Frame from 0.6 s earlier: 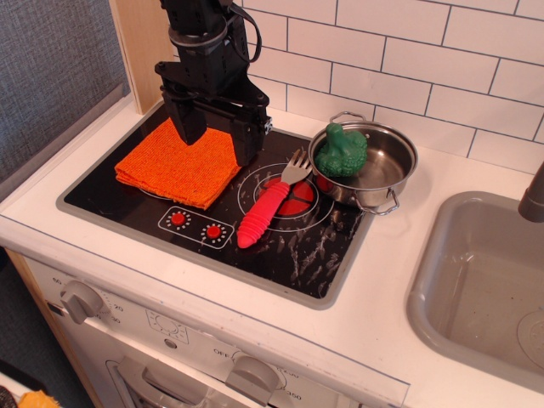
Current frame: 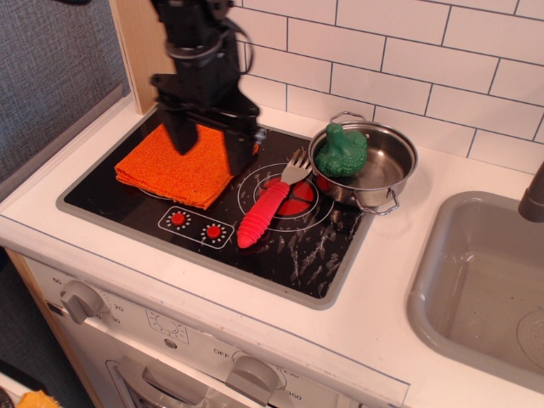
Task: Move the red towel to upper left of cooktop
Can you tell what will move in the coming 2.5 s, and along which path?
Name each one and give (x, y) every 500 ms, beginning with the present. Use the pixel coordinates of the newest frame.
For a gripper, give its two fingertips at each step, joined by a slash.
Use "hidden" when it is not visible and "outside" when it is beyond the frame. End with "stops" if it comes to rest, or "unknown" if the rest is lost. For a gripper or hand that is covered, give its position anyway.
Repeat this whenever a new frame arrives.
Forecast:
orange-red towel: (187, 161) (187, 160) (191, 150) (198, 131) (204, 117) (207, 122)
black robot gripper: (184, 153)/(238, 174) (154, 160)/(204, 177) (162, 160)/(207, 176) (170, 141)/(214, 155) (177, 126)/(220, 139) (188, 76)/(235, 86)

